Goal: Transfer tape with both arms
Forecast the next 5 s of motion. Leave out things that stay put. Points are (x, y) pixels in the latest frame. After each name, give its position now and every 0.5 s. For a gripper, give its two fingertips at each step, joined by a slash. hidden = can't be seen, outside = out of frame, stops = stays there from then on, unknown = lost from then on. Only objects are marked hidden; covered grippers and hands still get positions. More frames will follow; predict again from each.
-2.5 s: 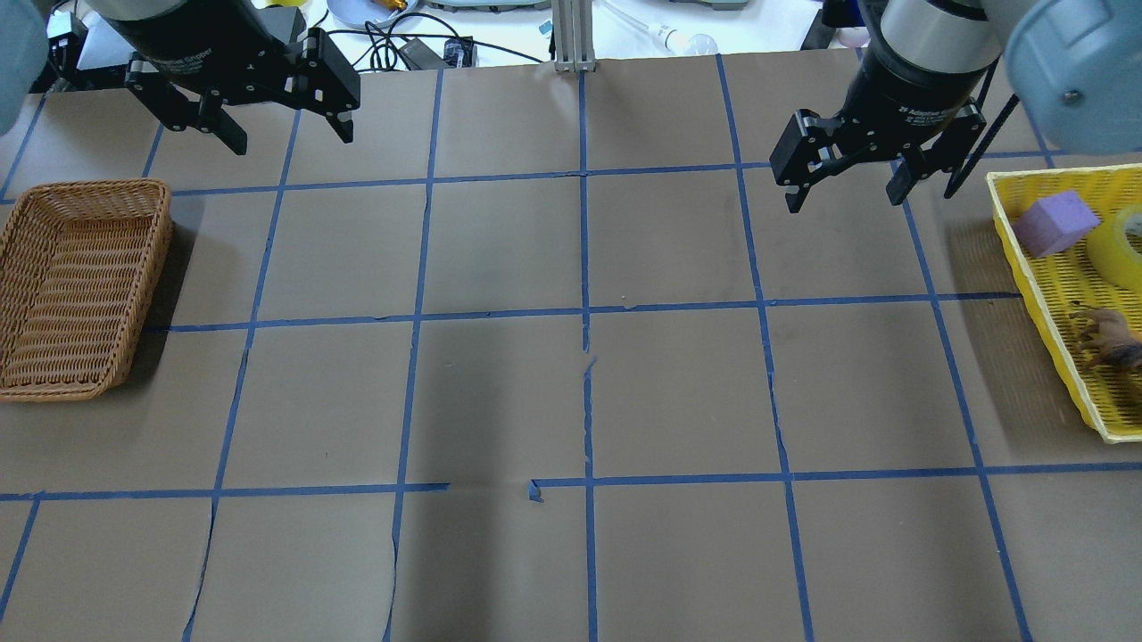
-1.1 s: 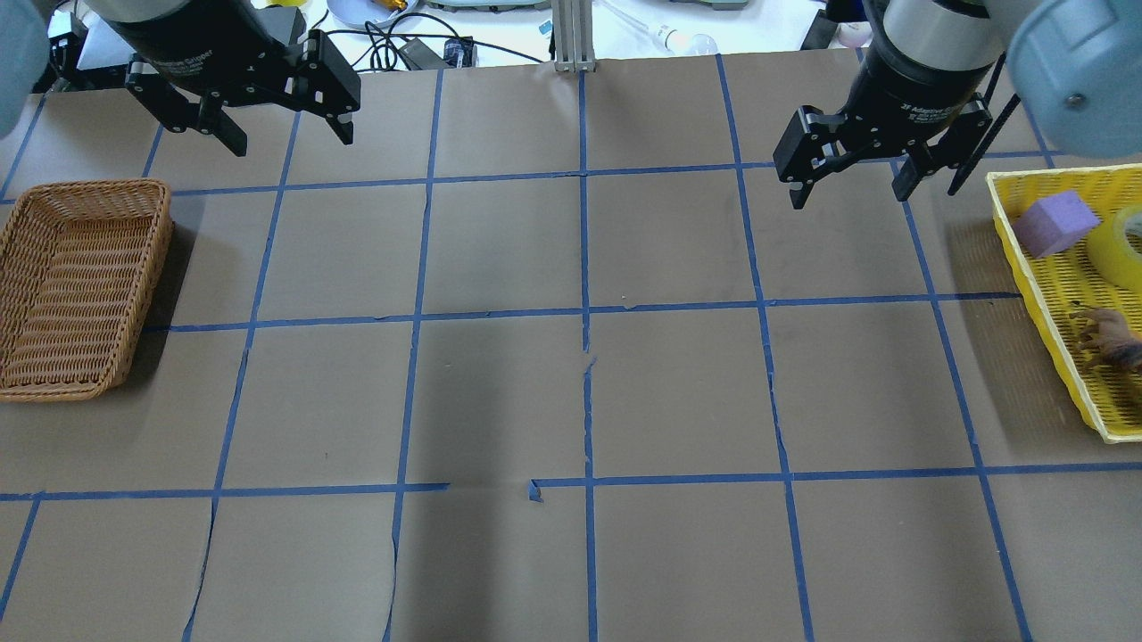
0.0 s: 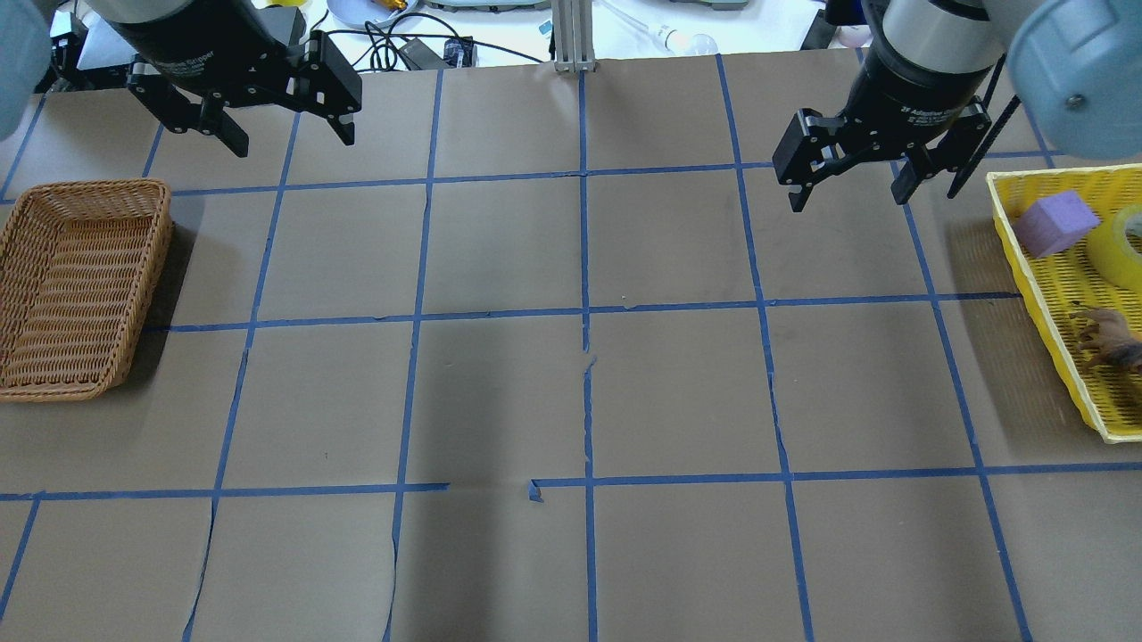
yellow tape roll: (1128, 248) (1128, 248) (1128, 248) (1128, 248) (1128, 248) (1128, 248) (1128, 248) (1129, 247) (1134, 239) (1139, 212) (960, 210)
robot's right gripper: (797, 204)/(892, 198) (797, 208)/(891, 202) (832, 178)/(926, 182) (1064, 138)/outside (1137, 167)/outside (1111, 192)/outside (1099, 211)/outside (1099, 216)/outside (1126, 212)/(1140, 218) (1138, 185)/outside (940, 150)/(957, 156)

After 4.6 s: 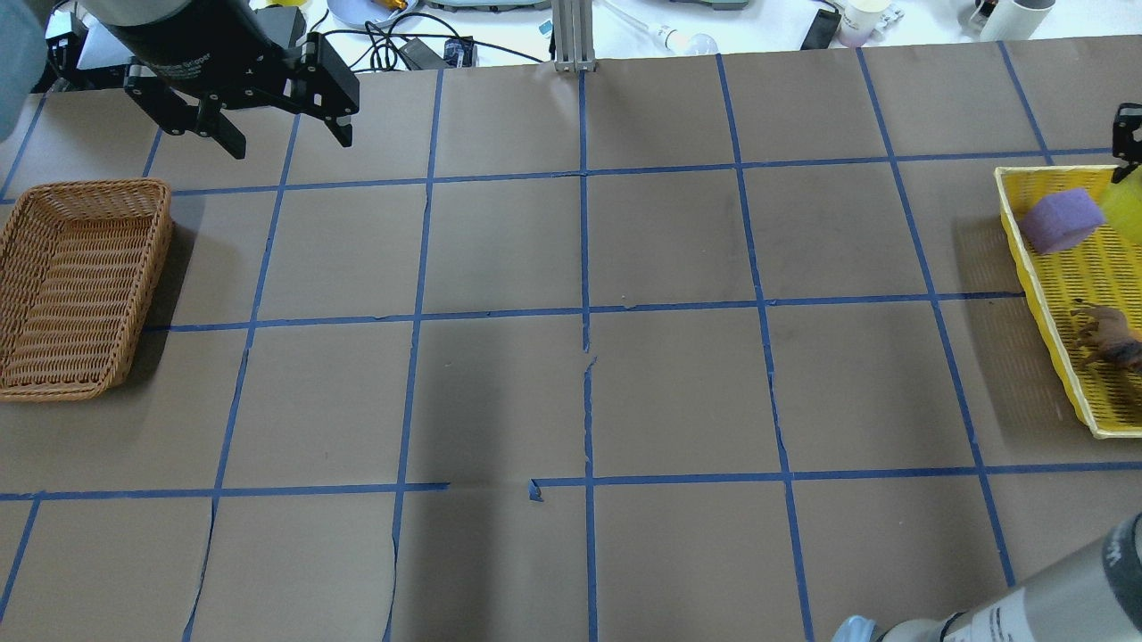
yellow tape roll: (1140, 207) (920, 211) (735, 228) (622, 272) (593, 290) (584, 294) stops
robot's left gripper: (247, 151)/(345, 139) (247, 151)/(345, 139) (250, 154)/(348, 142) (253, 157)/(349, 145) (253, 157)/(349, 146) (258, 168)/(354, 157) (275, 188)/(367, 177) (374, 229)/(454, 221) (497, 274)/(564, 269) (517, 286)/(577, 283) (529, 299)/(574, 297)
robot's right gripper: (1121, 177)/(1139, 182) (892, 151)/(908, 157) (684, 204)/(696, 212) (592, 239)/(602, 248) (569, 255)/(578, 265) (555, 258)/(572, 276) (590, 210)/(639, 245) (758, 150)/(839, 170) (801, 162)/(891, 176) (803, 164)/(897, 178) (787, 189)/(882, 199)

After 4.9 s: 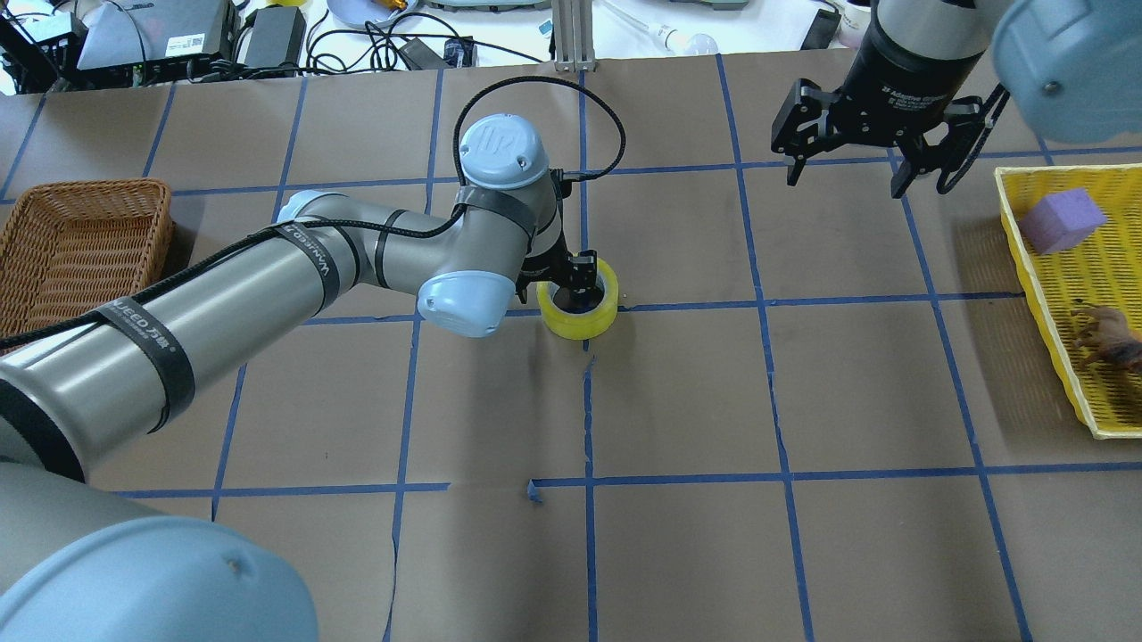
yellow tape roll: (578, 296) (579, 293) (517, 259) (322, 206) (113, 247) (50, 287) (73, 305) stops
robot's left gripper: (525, 296)/(576, 293) (543, 300)/(561, 299) (488, 262)/(503, 261) (282, 201)/(298, 202) (64, 237)/(78, 239) (10, 274)/(23, 278) (29, 283)/(59, 290) (60, 205)/(116, 220) (194, 158)/(269, 167) (259, 176)/(353, 168) (236, 181)/(335, 170)
robot's right gripper: (795, 179)/(890, 191) (778, 197)/(873, 206) (780, 199)/(875, 206) (784, 199)/(879, 204) (798, 198)/(895, 196) (798, 202)/(895, 199) stops

